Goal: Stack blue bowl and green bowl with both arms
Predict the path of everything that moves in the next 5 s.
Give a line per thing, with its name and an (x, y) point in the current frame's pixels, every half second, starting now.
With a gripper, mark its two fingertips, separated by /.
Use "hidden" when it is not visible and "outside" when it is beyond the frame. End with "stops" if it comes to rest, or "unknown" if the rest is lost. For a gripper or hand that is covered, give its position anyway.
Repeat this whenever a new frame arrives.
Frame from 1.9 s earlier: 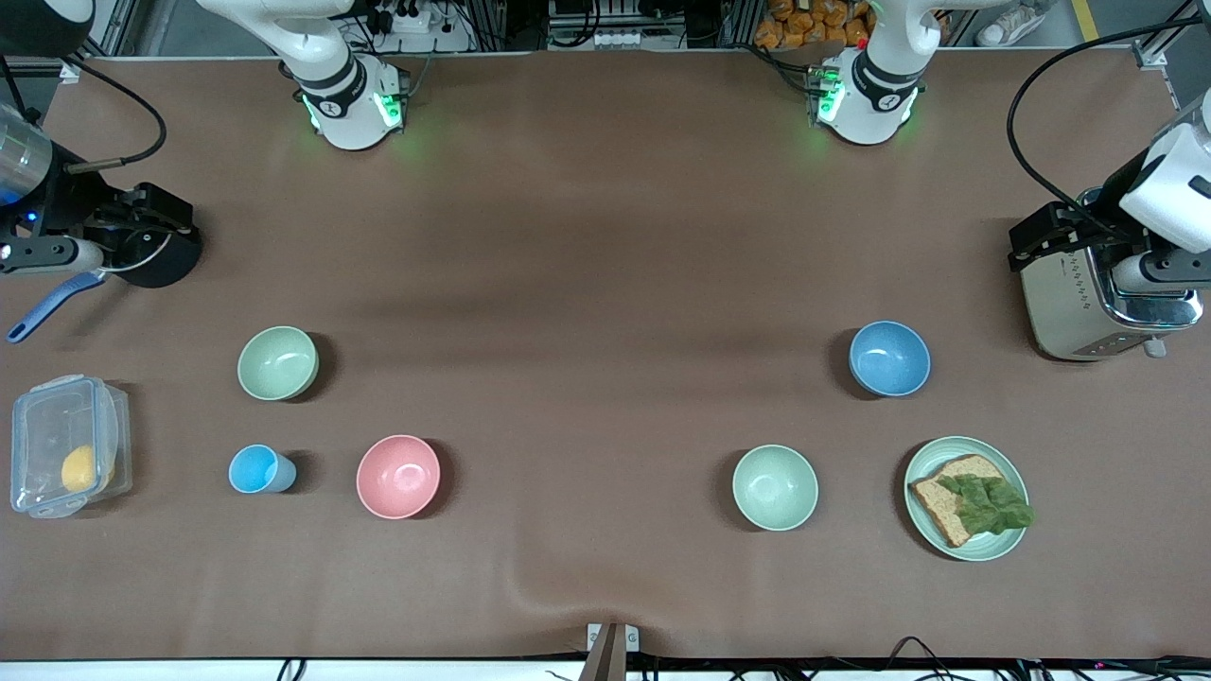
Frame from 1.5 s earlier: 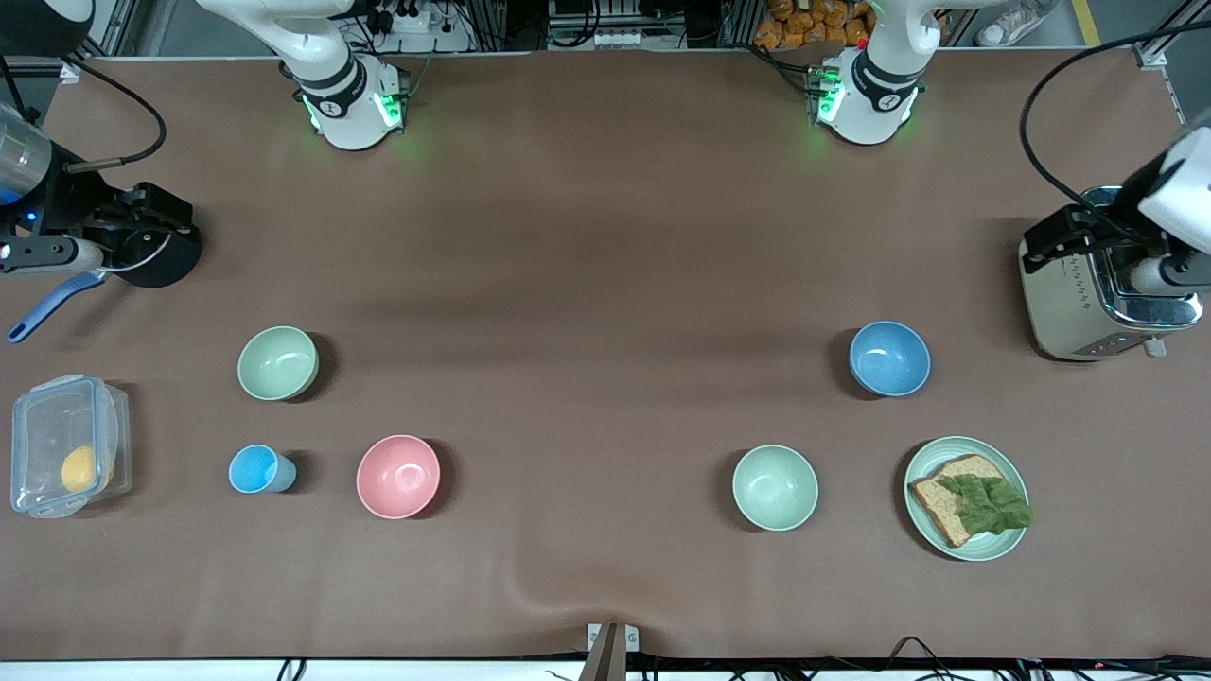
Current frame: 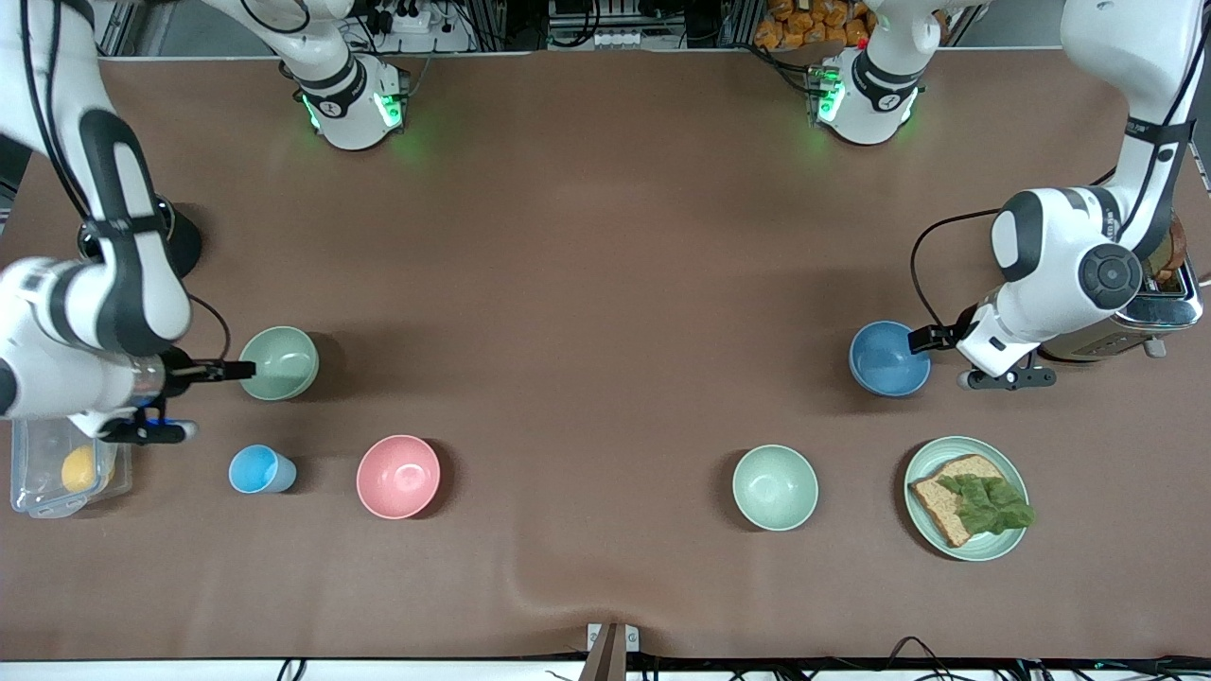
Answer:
green bowl: (278, 363) (278, 363) (278, 363) (283, 363) (291, 367) (319, 367) (393, 359) (487, 353) (559, 350) (623, 341) (628, 343)
blue bowl: (889, 359) (889, 359) (889, 359) (891, 366) (912, 380) (905, 353) (903, 342) (903, 342) (901, 342) (897, 342) (845, 338)
robot's left gripper: (916, 350)/(966, 348) (910, 355)/(949, 353) (915, 356)/(932, 354) (925, 363)/(927, 363) (949, 378)/(952, 378) (958, 344)/(961, 344) (945, 343)/(948, 343) (945, 343)/(948, 343) (943, 343)/(946, 343) (939, 344)/(942, 344) (903, 340)/(905, 340)
robot's right gripper: (198, 367)/(249, 368) (226, 386)/(272, 384) (243, 364)/(286, 362) (254, 363)/(278, 360) (265, 368)/(267, 367) (279, 372)/(281, 372) (357, 371)/(359, 370) (455, 350)/(457, 350) (545, 347)/(547, 348) (593, 337)/(596, 337) (582, 335)/(610, 345)

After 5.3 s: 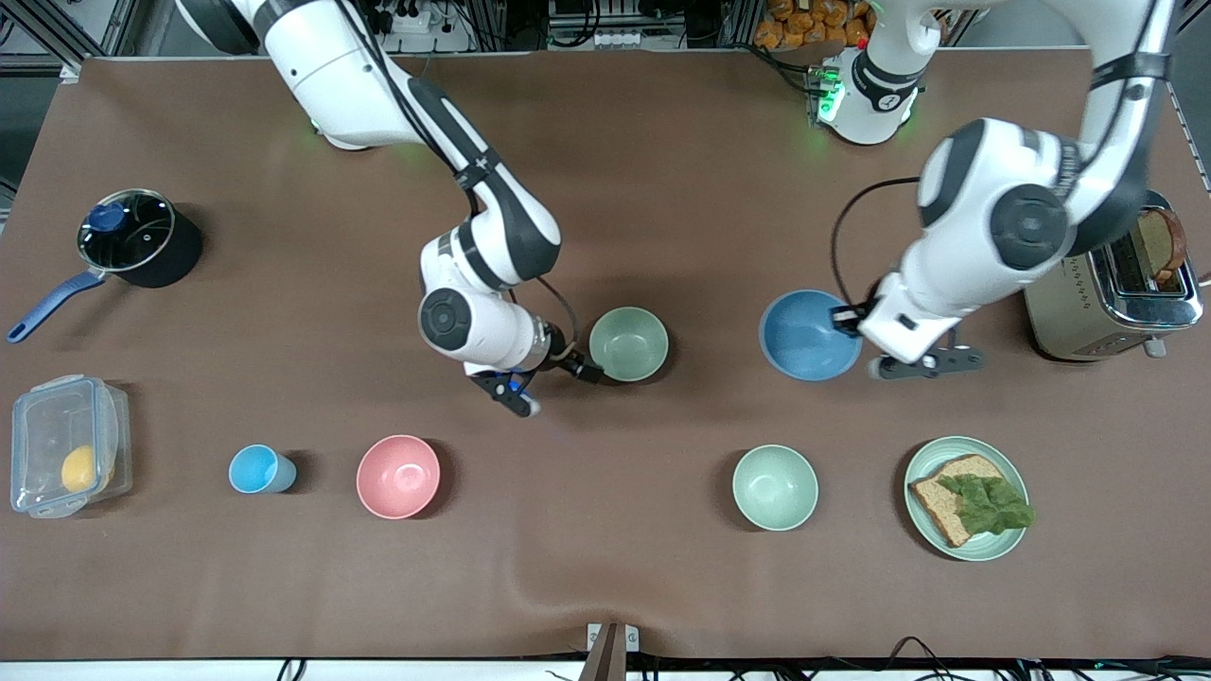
blue bowl: (810, 335) (721, 342) (644, 349) (635, 352) (632, 349) stops
robot's left gripper: (853, 333)/(855, 333) (726, 323)/(729, 322) (682, 336)/(684, 335) (672, 338)/(674, 337) (669, 335)/(671, 334) (660, 329)/(662, 328) (657, 330)/(658, 329) (646, 337)/(668, 327) (681, 352)/(730, 326) (835, 331)/(893, 303) (962, 296)/(1033, 279)
robot's right gripper: (559, 343)/(598, 369) (565, 352)/(594, 388) (570, 354)/(598, 390) (579, 360)/(604, 397) (578, 360)/(603, 398) (565, 371)/(588, 410) (570, 367)/(593, 406) (576, 363)/(599, 402) (569, 367)/(592, 406) (506, 371)/(539, 406) (373, 377)/(420, 402)

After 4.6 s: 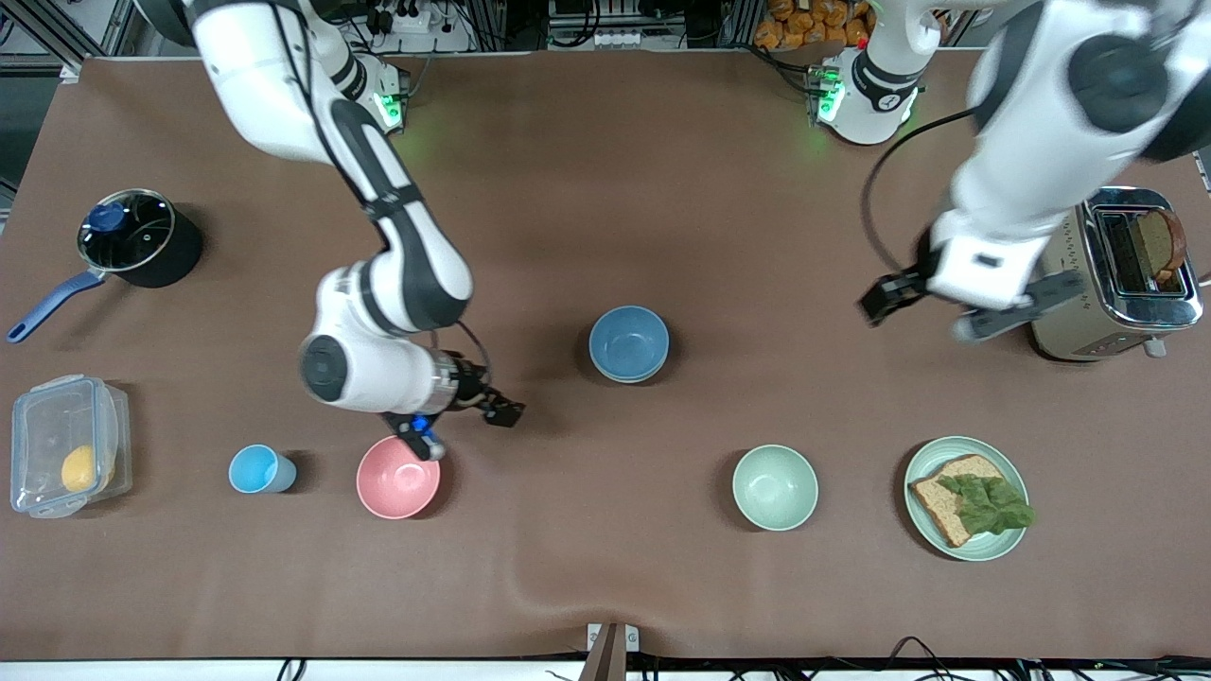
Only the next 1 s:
robot's left gripper: (877, 321)/(938, 293) (977, 291)/(1051, 278) (1012, 267)/(1090, 257)
robot's right gripper: (484, 374)/(518, 408) (333, 373)/(383, 395) (208, 320)/(270, 330)

